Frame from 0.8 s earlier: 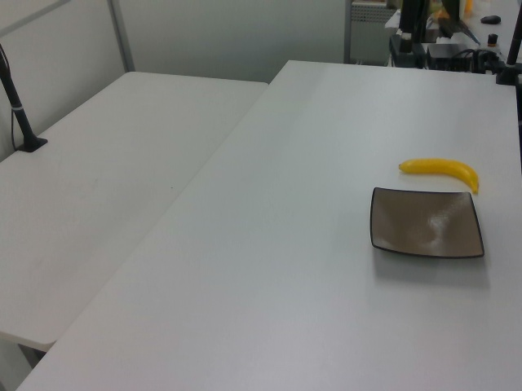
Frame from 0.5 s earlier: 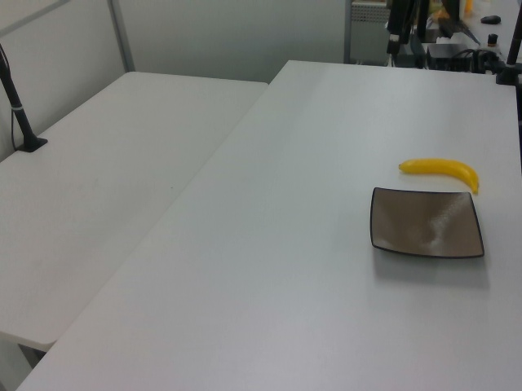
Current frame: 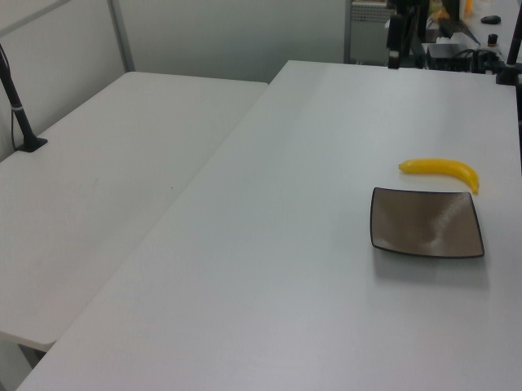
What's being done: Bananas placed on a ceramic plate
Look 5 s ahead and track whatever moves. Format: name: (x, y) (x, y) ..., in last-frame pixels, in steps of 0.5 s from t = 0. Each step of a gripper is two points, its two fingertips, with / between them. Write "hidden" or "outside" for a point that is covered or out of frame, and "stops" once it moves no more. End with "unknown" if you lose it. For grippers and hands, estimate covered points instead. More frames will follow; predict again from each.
yellow banana: (442, 169) (442, 169) (442, 169) (442, 169) (442, 169) (442, 169) (443, 168) (444, 150) (438, 104) (424, 92) (420, 109)
gripper: (403, 58)/(393, 69) (418, 108)/(410, 124) (436, 138)/(430, 158) (443, 144)/(439, 164) (444, 157)/(440, 175) (443, 162)/(441, 175) (443, 166)/(442, 173) (445, 154)/(445, 160) (443, 106)/(442, 111) (428, 92)/(427, 95) (423, 115)/(422, 115)

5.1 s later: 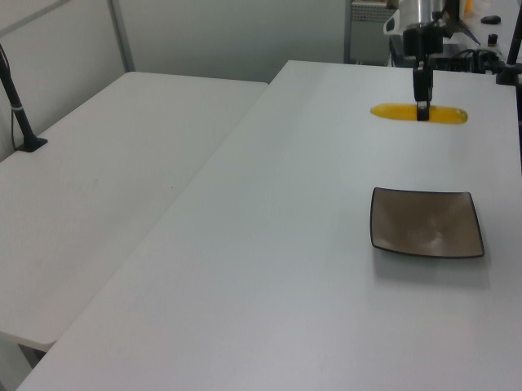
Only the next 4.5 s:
yellow banana: (419, 113) (413, 160) (412, 192) (413, 207) (415, 218) (415, 221) stops
gripper: (424, 122)/(423, 122) (418, 167)/(416, 168) (416, 197)/(415, 200) (416, 211)/(415, 214) (419, 222)/(417, 226) (419, 222)/(417, 226) (415, 206)/(408, 216) (402, 139)/(393, 153) (405, 68)/(395, 83) (394, 53)/(386, 66)

